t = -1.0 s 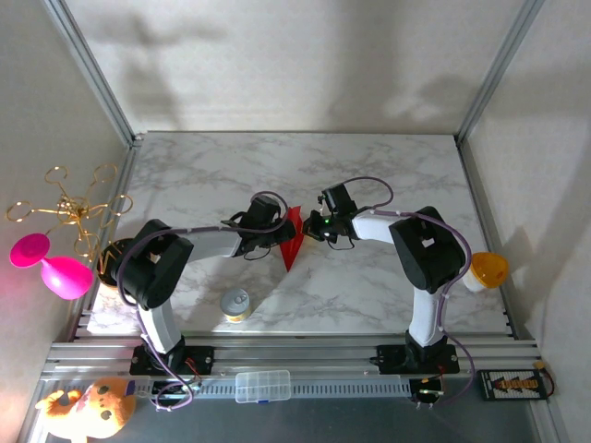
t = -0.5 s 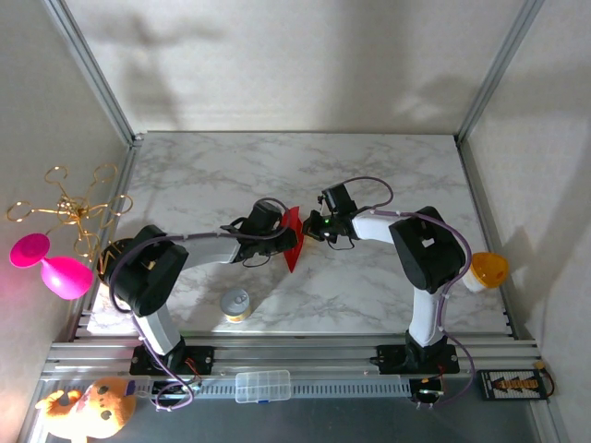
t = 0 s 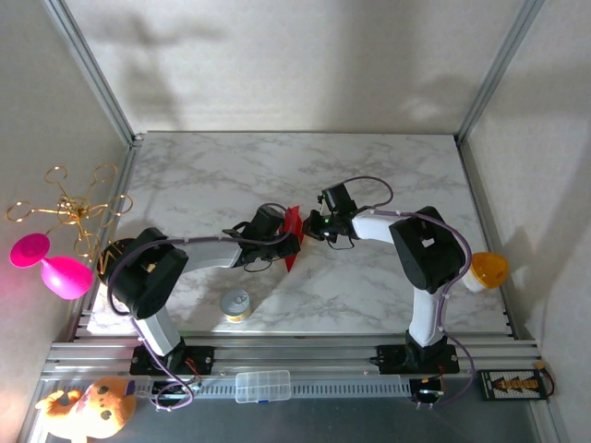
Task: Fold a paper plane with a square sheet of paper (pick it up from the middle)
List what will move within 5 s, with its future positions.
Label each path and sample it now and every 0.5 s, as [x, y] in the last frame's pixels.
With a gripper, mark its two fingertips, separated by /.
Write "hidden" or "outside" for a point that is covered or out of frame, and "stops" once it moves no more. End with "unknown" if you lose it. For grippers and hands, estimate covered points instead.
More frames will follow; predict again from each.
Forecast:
red paper plane: [292, 236] [291, 237] [291, 238] [291, 238] [291, 238] [291, 238] [291, 238] [292, 237] [297, 216] [298, 204] [297, 199]
robot's left gripper: [288, 249]/[297, 246] [288, 246]/[299, 243] [284, 243]/[296, 241] [286, 243]/[292, 242] [285, 243]/[295, 241] [285, 243]/[298, 242] [285, 242]/[290, 242] [287, 244]/[290, 244] [291, 228]/[291, 228] [296, 201]/[297, 201] [291, 200]/[293, 200]
robot's right gripper: [303, 232]/[303, 232] [302, 232]/[302, 232] [301, 232]/[301, 232] [301, 231]/[301, 232] [301, 231]/[301, 232] [300, 230]/[300, 230] [300, 230]/[300, 230] [298, 229]/[302, 231] [328, 209]/[346, 220] [345, 206]/[370, 219] [345, 210]/[371, 222]

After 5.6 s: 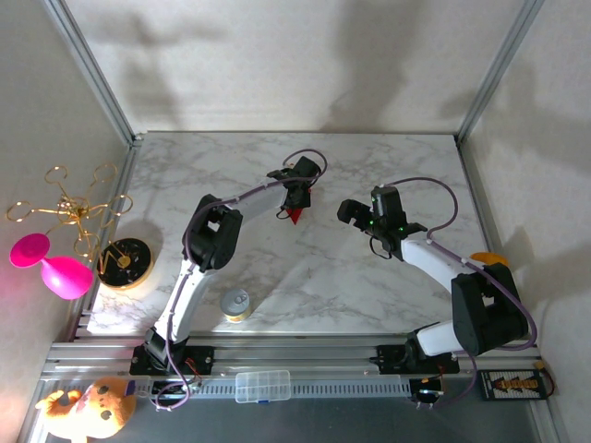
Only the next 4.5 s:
robot's left gripper: [291, 201]/[298, 201] [290, 201]/[300, 201] [290, 200]/[301, 200] [290, 199]/[301, 199] [289, 192]/[303, 191] [268, 172]/[285, 168] [181, 208]/[214, 194] [154, 228]/[187, 215] [157, 224]/[190, 215] [163, 218]/[195, 212]
robot's right gripper: [345, 210]/[371, 222] [343, 211]/[369, 223] [342, 213]/[368, 224] [342, 213]/[367, 224] [342, 213]/[367, 225] [347, 196]/[374, 207] [386, 176]/[420, 185] [415, 208]/[447, 220] [401, 212]/[433, 218] [398, 211]/[429, 215]

